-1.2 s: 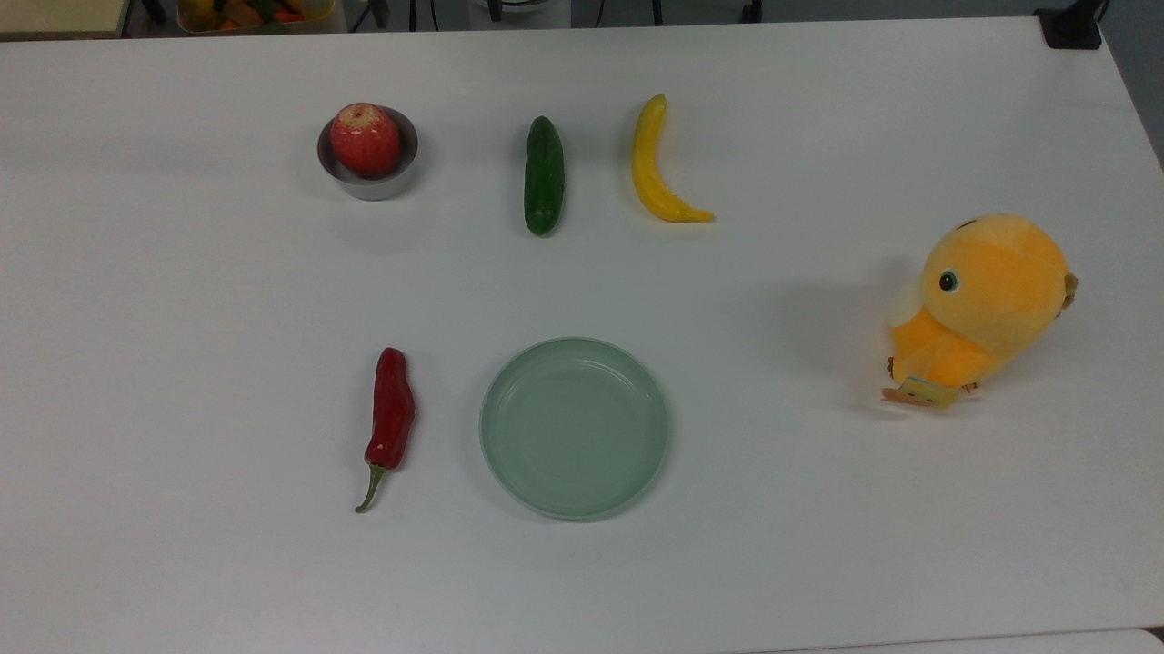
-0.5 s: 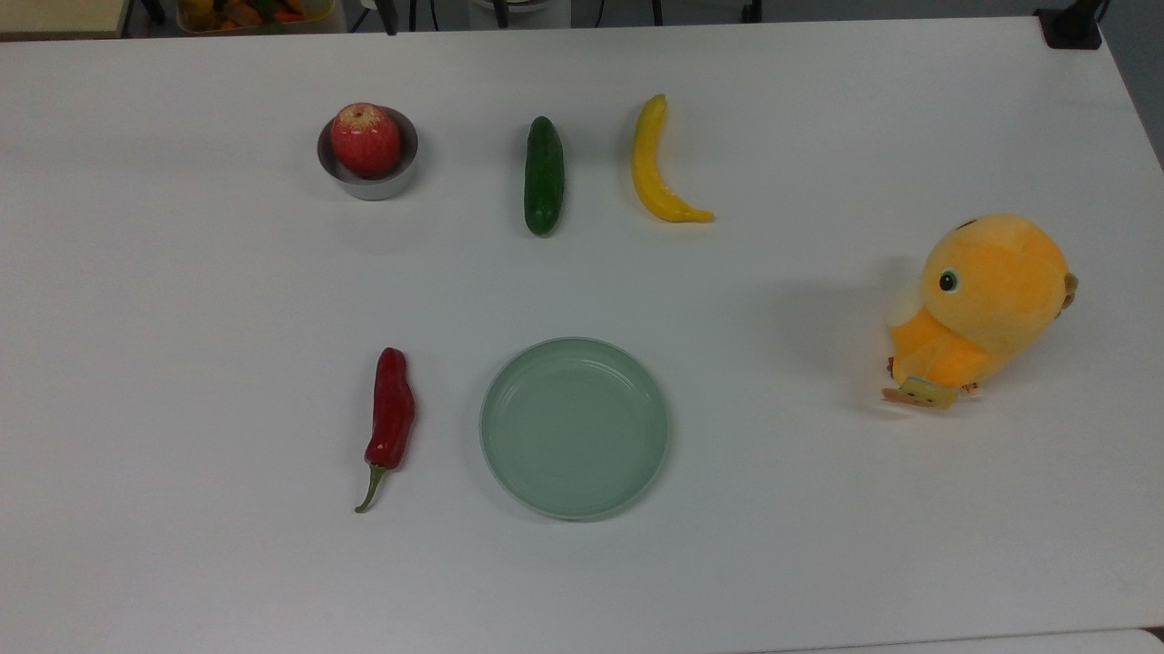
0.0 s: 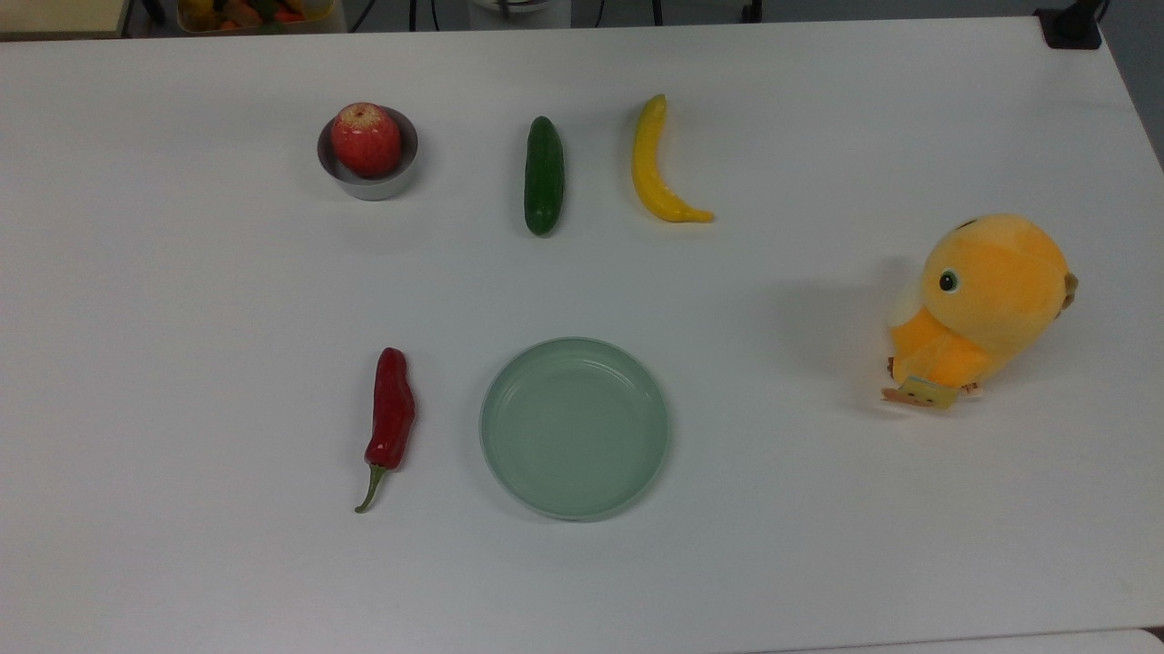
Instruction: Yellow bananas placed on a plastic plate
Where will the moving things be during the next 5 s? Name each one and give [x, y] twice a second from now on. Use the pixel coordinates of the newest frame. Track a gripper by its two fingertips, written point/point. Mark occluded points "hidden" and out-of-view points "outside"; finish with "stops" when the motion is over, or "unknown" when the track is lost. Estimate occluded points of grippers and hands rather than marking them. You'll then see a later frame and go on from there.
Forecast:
yellow banana: [657, 173] [657, 173] [657, 173] [657, 173] [657, 173] [657, 173] [656, 173] [654, 177] [649, 180] [657, 188] [638, 239]
gripper: [511, 14]/outside [574, 36]/[653, 14] [575, 110]/[649, 91] [592, 164]/[666, 146] [614, 179]/[684, 159] [607, 192]/[674, 172] [614, 196]/[674, 176] [618, 198]/[660, 184] [627, 196]/[650, 188] [632, 204]/[656, 197] [616, 228]/[644, 222]

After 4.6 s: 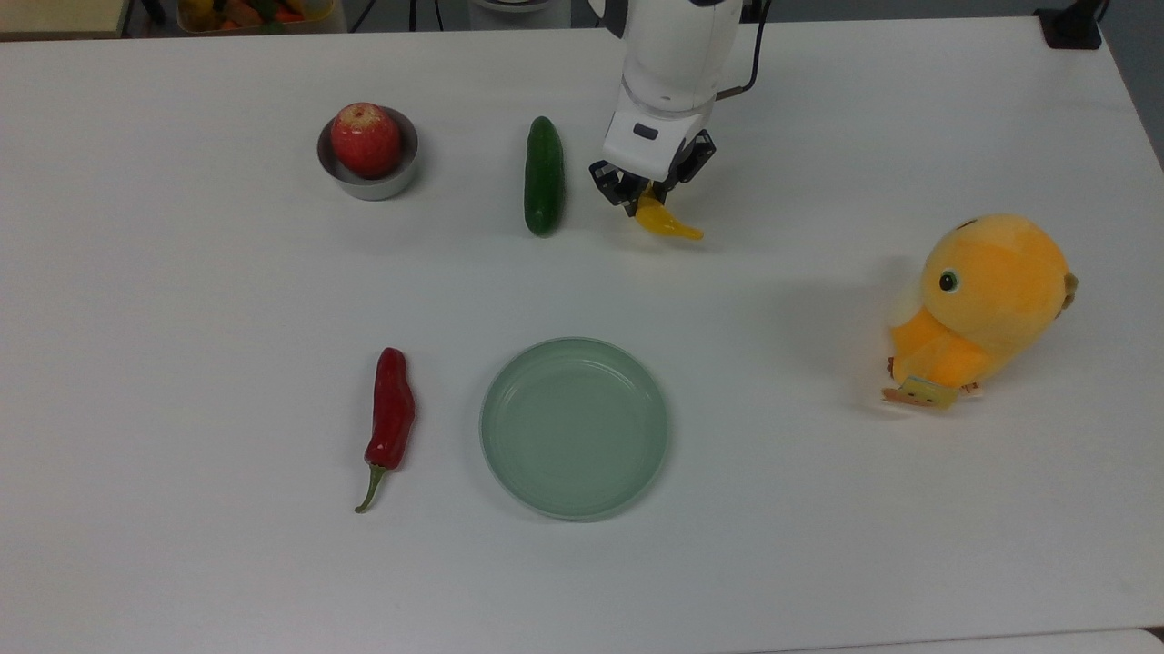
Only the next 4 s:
yellow banana: [660, 191] [631, 254] [597, 324] [559, 392] [552, 417] [551, 429] stops
gripper: [632, 209]/[656, 201] [604, 238]/[634, 232] [554, 359]/[586, 354] [517, 412]/[549, 409] [507, 421]/[553, 417] [486, 415]/[575, 407] [456, 339]/[556, 332] [412, 73]/[517, 81] outside/[518, 6]

